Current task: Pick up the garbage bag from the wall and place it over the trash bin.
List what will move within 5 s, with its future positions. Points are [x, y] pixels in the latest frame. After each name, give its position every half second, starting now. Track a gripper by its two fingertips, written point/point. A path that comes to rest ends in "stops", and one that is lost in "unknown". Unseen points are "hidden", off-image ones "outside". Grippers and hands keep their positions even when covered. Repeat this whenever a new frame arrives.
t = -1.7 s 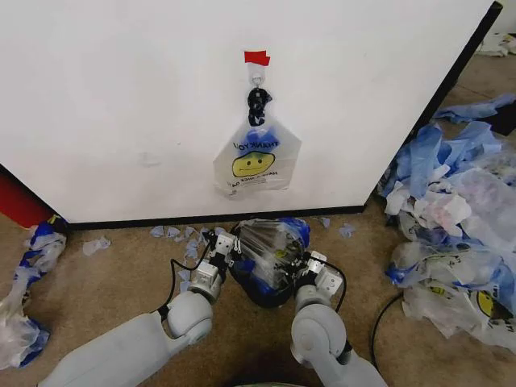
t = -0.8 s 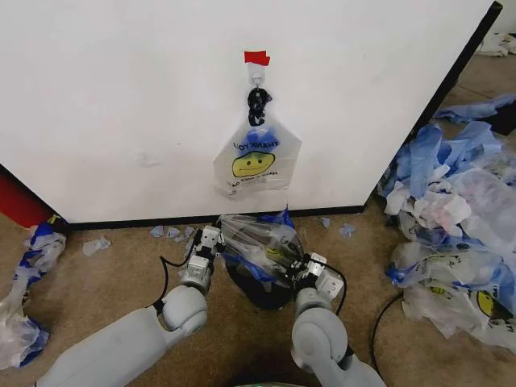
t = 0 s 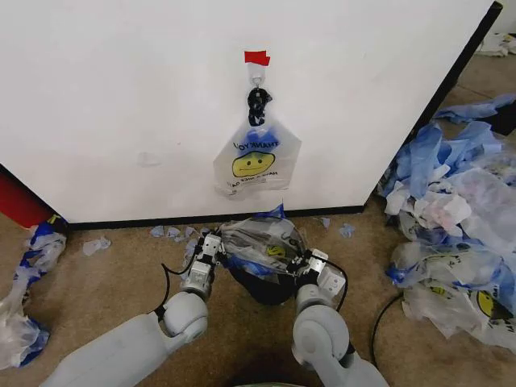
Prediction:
clear smiley garbage bag with blue edge: [263, 245] [264, 245] [263, 244] [261, 251] [259, 256] [256, 255] [254, 254] stops
robot's left gripper: [222, 229]/[222, 229] [229, 229]/[231, 230] [216, 220]/[233, 227] [213, 205]/[243, 217] [219, 197]/[250, 211] [224, 202]/[254, 216] [225, 203]/[254, 217] [225, 203]/[255, 216] [227, 197]/[250, 205] [233, 200]/[241, 203] [235, 203]/[235, 203]
robot's right gripper: [299, 252]/[299, 252] [300, 250]/[300, 249] [299, 248]/[299, 248] [299, 249]/[298, 249] [304, 249]/[303, 249] [293, 241]/[292, 241] [289, 236]/[289, 236] [285, 236]/[285, 236] [285, 237]/[285, 237] [289, 235]/[288, 235] [289, 235]/[289, 235]

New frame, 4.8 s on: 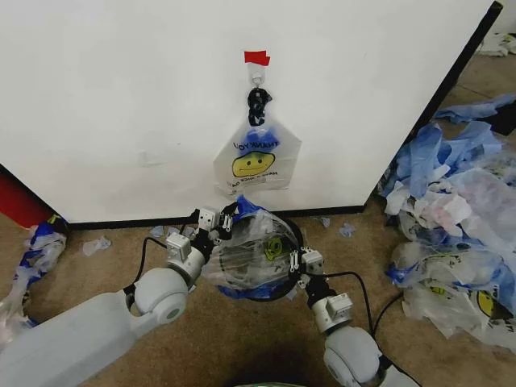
clear smiley garbage bag with blue edge: [251, 253] [249, 252] [252, 249] [253, 250] [254, 252] [253, 253] [251, 254] [250, 257] [252, 264] stops
robot's left gripper: [236, 204]/[236, 204] [228, 199]/[236, 202] [226, 208]/[250, 206] [229, 206]/[257, 202] [229, 206]/[256, 203] [236, 206]/[249, 204] [240, 204]/[241, 204] [239, 202]/[239, 202] [239, 205]/[239, 205] [235, 207]/[235, 207] [223, 200]/[224, 200]
robot's right gripper: [290, 235]/[289, 235] [290, 233]/[290, 234] [290, 231]/[290, 231] [290, 232]/[290, 232] [291, 233]/[291, 233] [291, 233]/[291, 233] [291, 232]/[291, 232] [286, 239]/[286, 239] [290, 246]/[290, 247] [296, 246]/[296, 246] [297, 243]/[297, 243]

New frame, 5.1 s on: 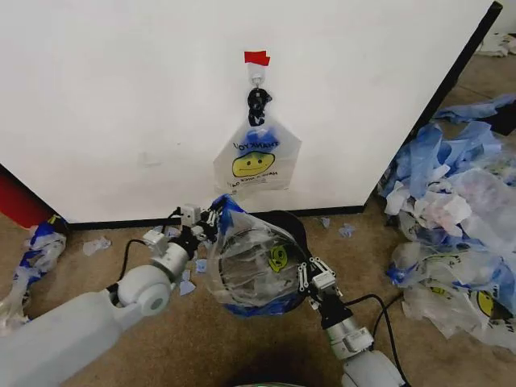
clear smiley garbage bag with blue edge: [251, 262] [250, 261] [252, 262] [250, 264] [250, 264] [248, 258] [256, 250] [264, 242] [263, 237] [259, 233] [256, 230]
black round trash bin: [264, 263] [263, 258] [263, 256] [260, 257] [260, 259] [259, 253] [265, 249] [271, 245] [269, 241] [265, 236] [263, 233]
robot's left gripper: [221, 198]/[222, 198] [223, 205]/[223, 205] [231, 214]/[231, 214] [231, 217]/[231, 217] [232, 219]/[232, 219] [214, 209]/[219, 212] [190, 200]/[207, 209] [187, 208]/[211, 232] [224, 226]/[242, 260] [237, 232]/[248, 265] [234, 237]/[243, 262]
robot's right gripper: [297, 242]/[296, 242] [296, 237]/[296, 237] [295, 235]/[295, 236] [294, 235]/[293, 235] [292, 236]/[292, 236] [293, 234]/[292, 234] [294, 235]/[294, 235] [308, 230]/[308, 230] [304, 231]/[304, 231] [299, 226]/[299, 226] [295, 224]/[295, 223]

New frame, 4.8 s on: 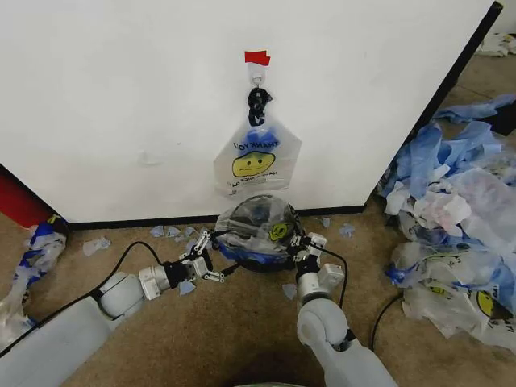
black round trash bin: [263, 234] [262, 232] [261, 230] [262, 230] [263, 231] [261, 225] [262, 227] [262, 229] [259, 228] [256, 227] [254, 227]
robot's left gripper: [229, 232]/[241, 262] [238, 241]/[244, 257] [238, 252]/[238, 252] [241, 252]/[241, 252] [251, 273]/[251, 273] [244, 285]/[244, 285] [241, 281]/[241, 281] [236, 275]/[236, 276] [226, 268]/[226, 268] [218, 266]/[218, 266] [214, 263]/[214, 263]
robot's right gripper: [297, 224]/[296, 224] [295, 223]/[295, 223] [294, 220]/[294, 220] [295, 219]/[295, 219] [295, 220]/[295, 220] [296, 213]/[296, 213] [297, 215]/[297, 215] [299, 220]/[298, 220] [293, 219]/[293, 219] [291, 224]/[291, 224] [289, 224]/[289, 224]

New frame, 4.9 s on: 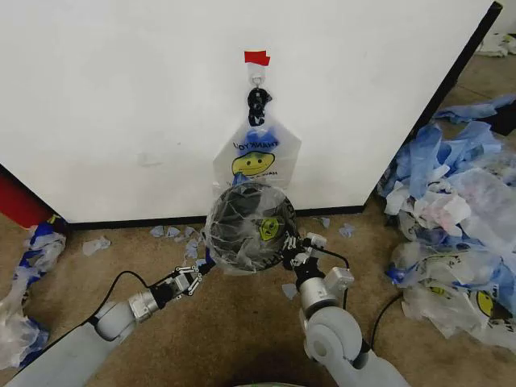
clear smiley garbage bag with blue edge: [250, 227] [251, 228] [251, 231] [252, 235] [257, 236] [259, 233] [247, 228] [229, 228] [218, 238] [206, 247] [197, 254]
black round trash bin: [254, 227] [255, 228] [255, 229] [255, 231] [260, 232] [261, 231] [250, 228] [234, 228] [222, 236] [210, 243] [202, 248]
robot's left gripper: [213, 262]/[213, 262] [216, 266]/[217, 266] [214, 267]/[215, 269] [207, 268]/[214, 286] [156, 225]/[176, 245] [186, 186]/[213, 204] [219, 221]/[228, 228] [219, 233]/[219, 233] [213, 232]/[213, 232] [212, 236]/[212, 236] [209, 241]/[209, 241]
robot's right gripper: [289, 224]/[289, 224] [291, 224]/[290, 224] [291, 222]/[291, 221] [292, 221]/[291, 221] [295, 221]/[295, 221] [295, 217]/[295, 217] [273, 211]/[273, 211] [261, 207]/[261, 207] [242, 210]/[241, 211] [228, 227]/[228, 227] [224, 229]/[223, 229]

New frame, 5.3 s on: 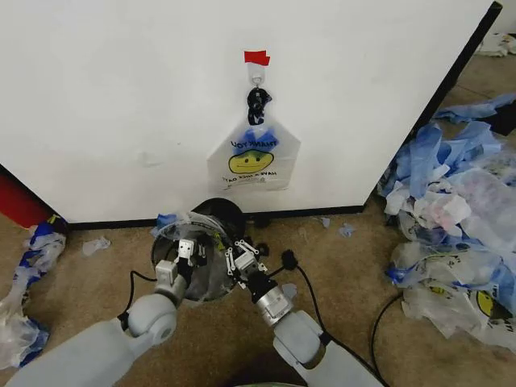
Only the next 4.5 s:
clear smiley garbage bag with blue edge: [194, 256] [194, 256] [193, 256] [197, 256] [200, 257] [196, 258] [196, 256] [201, 250] [202, 246] [200, 244]
black round trash bin: [199, 250] [200, 251] [200, 249] [203, 250] [206, 252] [202, 253] [202, 252] [207, 247] [207, 244] [207, 240]
robot's left gripper: [206, 234]/[206, 234] [211, 233]/[211, 233] [211, 230]/[211, 230] [209, 232]/[209, 232] [209, 229]/[209, 229] [217, 224]/[218, 224] [218, 223]/[218, 223] [213, 225]/[213, 225] [233, 230]/[233, 230] [235, 228]/[235, 228]
robot's right gripper: [221, 231]/[221, 231] [222, 232]/[221, 233] [220, 232]/[219, 233] [225, 230]/[225, 230] [230, 229]/[230, 229] [224, 233]/[224, 234] [222, 235]/[221, 235] [231, 225]/[231, 225] [232, 222]/[232, 222] [226, 223]/[226, 223]

